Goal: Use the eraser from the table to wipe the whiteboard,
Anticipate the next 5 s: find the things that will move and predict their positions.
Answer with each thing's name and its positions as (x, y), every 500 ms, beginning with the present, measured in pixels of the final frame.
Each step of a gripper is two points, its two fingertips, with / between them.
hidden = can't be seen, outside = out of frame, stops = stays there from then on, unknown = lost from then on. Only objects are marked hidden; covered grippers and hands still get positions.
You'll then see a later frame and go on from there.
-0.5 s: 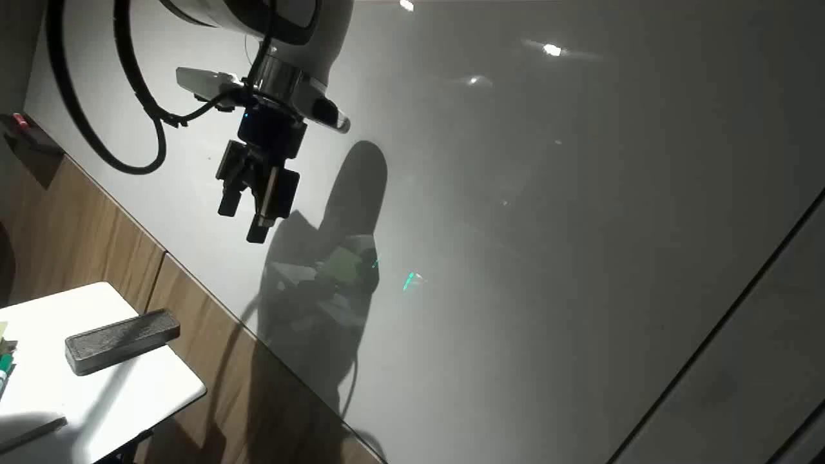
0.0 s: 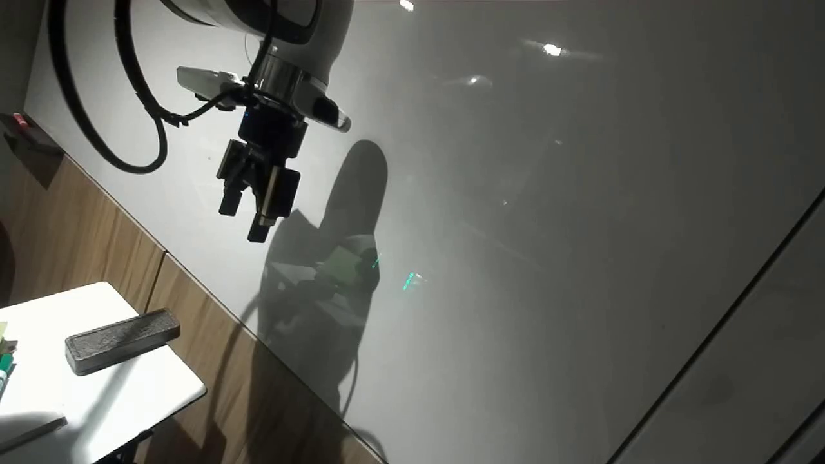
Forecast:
gripper: (257, 241)/(229, 217) (257, 241)/(229, 217) (257, 241)/(229, 217) (223, 245)/(197, 218) (154, 232)/(129, 201) (143, 263)/(114, 235) (123, 303)/(94, 275) (150, 308)/(119, 282) (155, 336)/(125, 307) (140, 337)/(112, 306) (128, 349)/(98, 318)

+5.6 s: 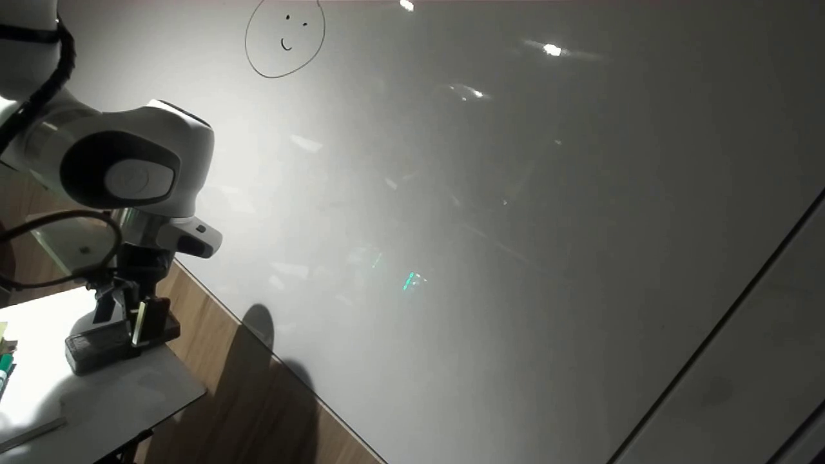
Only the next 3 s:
dark gray whiteboard eraser: (122, 342) (120, 338) (140, 284) (166, 217) (191, 150) (234, 125) (268, 112)
gripper: (131, 357)/(102, 325) (124, 353)/(103, 331) (124, 346)/(106, 329) (154, 276)/(136, 261) (195, 162)/(174, 151) (259, 127)/(239, 119) (276, 129)/(258, 121)

